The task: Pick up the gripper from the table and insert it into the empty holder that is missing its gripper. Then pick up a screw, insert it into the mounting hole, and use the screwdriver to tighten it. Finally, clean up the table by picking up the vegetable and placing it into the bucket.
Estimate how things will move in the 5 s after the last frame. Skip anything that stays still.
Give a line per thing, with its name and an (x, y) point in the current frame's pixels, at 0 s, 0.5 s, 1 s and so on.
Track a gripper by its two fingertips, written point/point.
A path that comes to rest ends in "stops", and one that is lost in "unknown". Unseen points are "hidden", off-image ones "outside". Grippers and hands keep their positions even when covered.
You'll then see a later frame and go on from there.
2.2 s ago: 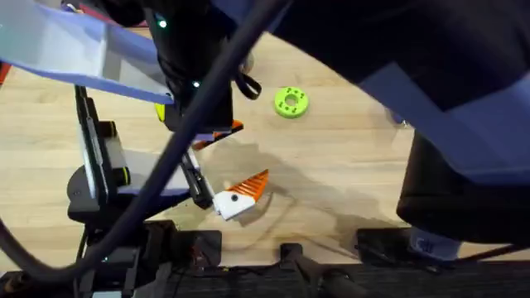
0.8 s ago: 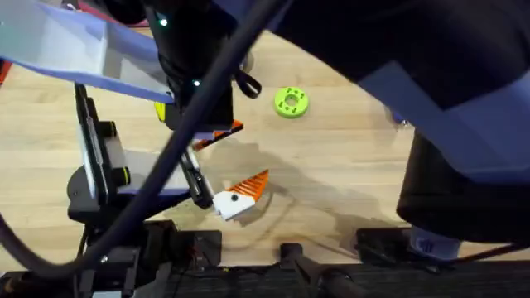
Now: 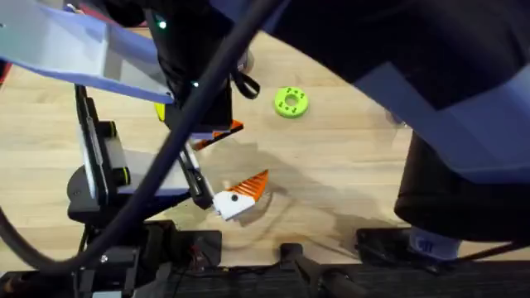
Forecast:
right gripper: (201, 129)/(203, 124) (201, 130)/(203, 125) (201, 130)/(203, 125) (201, 130)/(203, 125) (201, 131)/(203, 126) (201, 131)/(203, 126) (198, 143)/(206, 100) (211, 127)/(239, 84) (270, 112)/(316, 84) (358, 103)/(412, 93) (380, 92)/(433, 93)

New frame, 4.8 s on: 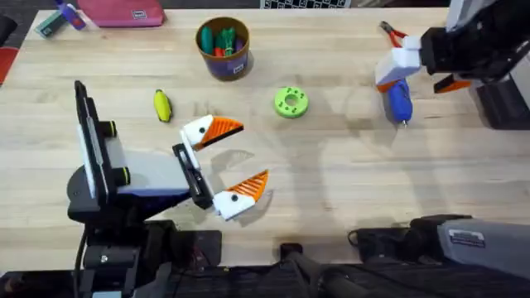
blue electric screwdriver: (397, 90) (397, 90) (397, 90) (397, 90) (397, 90) (400, 82) (411, 40) (403, 10) (351, 6) (286, 15) (247, 28)
small black screw: (202, 130) (209, 146) (212, 152) stops
left gripper: (243, 127)/(268, 170) (250, 140)/(259, 155) (254, 144)/(256, 149) stops
right gripper: (381, 91)/(436, 92) (377, 94)/(429, 94) (382, 75)/(435, 76) (385, 83)/(431, 82) (375, 85)/(413, 84) (387, 85)/(410, 84) outside outside outside outside outside

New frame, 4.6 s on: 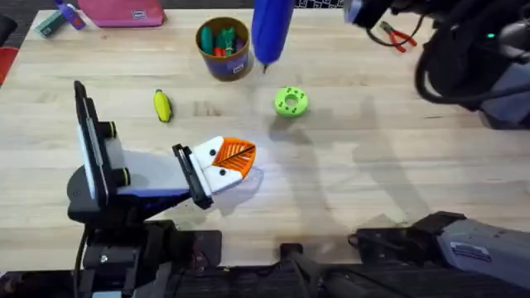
blue electric screwdriver: (273, 17) (240, 31) (206, 46) (177, 60) (164, 71) (159, 78) (161, 81) (162, 84) stops
right gripper: outside outside outside (167, 82)/(163, 36) (156, 102)/(153, 55) (154, 112)/(151, 65) (156, 113)/(154, 67) stops

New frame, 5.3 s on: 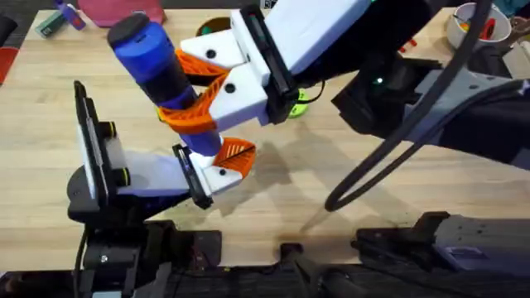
blue electric screwdriver: (165, 82) (145, 46) (263, 39) (363, 52) (381, 79) (375, 94) stops
small black screw: hidden (213, 152) (213, 152) (213, 152) (213, 152) (213, 152) (199, 139) (185, 125) (138, 97) hidden hidden
left gripper: (254, 145)/(256, 148) (254, 145)/(256, 148) (254, 145)/(256, 148) (254, 145)/(256, 148) (254, 145)/(256, 148) (254, 145)/(256, 148) (240, 130)/(257, 148) (226, 116)/(257, 147) (183, 95)/(230, 114) (144, 84)/(199, 88) (145, 97)/(191, 94)
right gripper: (158, 109)/(157, 66) (121, 60)/(121, 12) (241, 48)/(257, 11) (340, 60)/(355, 29) (361, 86)/(369, 66) (359, 106)/(365, 84) (342, 74)/(362, 48) (325, 42)/(358, 11) (333, 75)/(353, 46) (334, 99)/(352, 68) (334, 103)/(352, 72)

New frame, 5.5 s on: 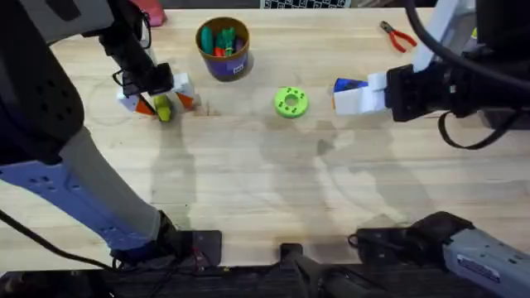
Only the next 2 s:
yellow toy corn: (163, 106) (161, 94) (177, 59) (211, 27) (224, 41)
left gripper: (155, 115)/(189, 108) (153, 97)/(174, 94) (171, 57)/(184, 57) (206, 23)/(219, 24) (219, 36)/(231, 36)

